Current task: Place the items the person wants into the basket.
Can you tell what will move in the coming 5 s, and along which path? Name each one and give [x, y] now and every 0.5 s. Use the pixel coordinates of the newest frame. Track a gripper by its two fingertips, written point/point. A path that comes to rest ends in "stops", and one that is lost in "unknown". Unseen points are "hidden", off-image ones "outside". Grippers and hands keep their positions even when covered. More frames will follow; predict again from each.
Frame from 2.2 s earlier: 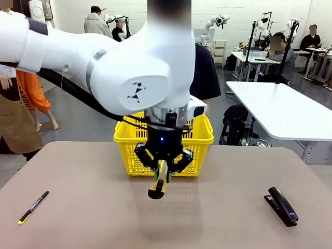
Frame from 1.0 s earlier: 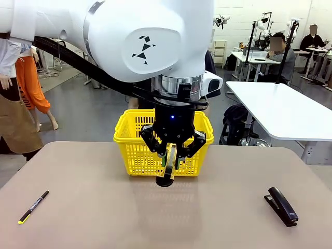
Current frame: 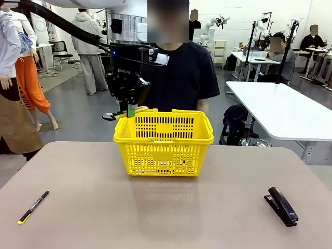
yellow and black utility knife: [126, 113] [130, 108] [130, 108] [129, 107] [135, 107] [141, 115] [147, 124] [147, 130] [146, 139] [155, 164] [155, 163]
robot's left gripper: [130, 116]/[124, 114] [133, 110]/[128, 107] [133, 111]/[128, 108] [132, 110]/[128, 107] [134, 110]/[133, 107] [141, 118]/[139, 116] [149, 127]/[146, 125] [147, 133]/[145, 131] [146, 136]/[141, 131] [148, 136]/[139, 127] [148, 136]/[138, 127]

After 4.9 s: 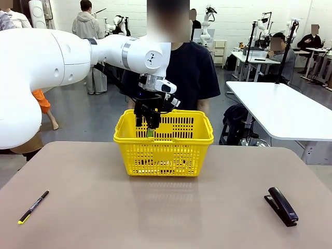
robot's left gripper: [148, 136]/[138, 127] [150, 130]/[140, 121] [136, 103]/[128, 94] [92, 108]/[88, 99] [72, 107]/[68, 98] [72, 108]/[68, 99] [72, 108]/[68, 99] [72, 108]/[68, 99] [52, 98]/[58, 86] outside/[12, 79] outside

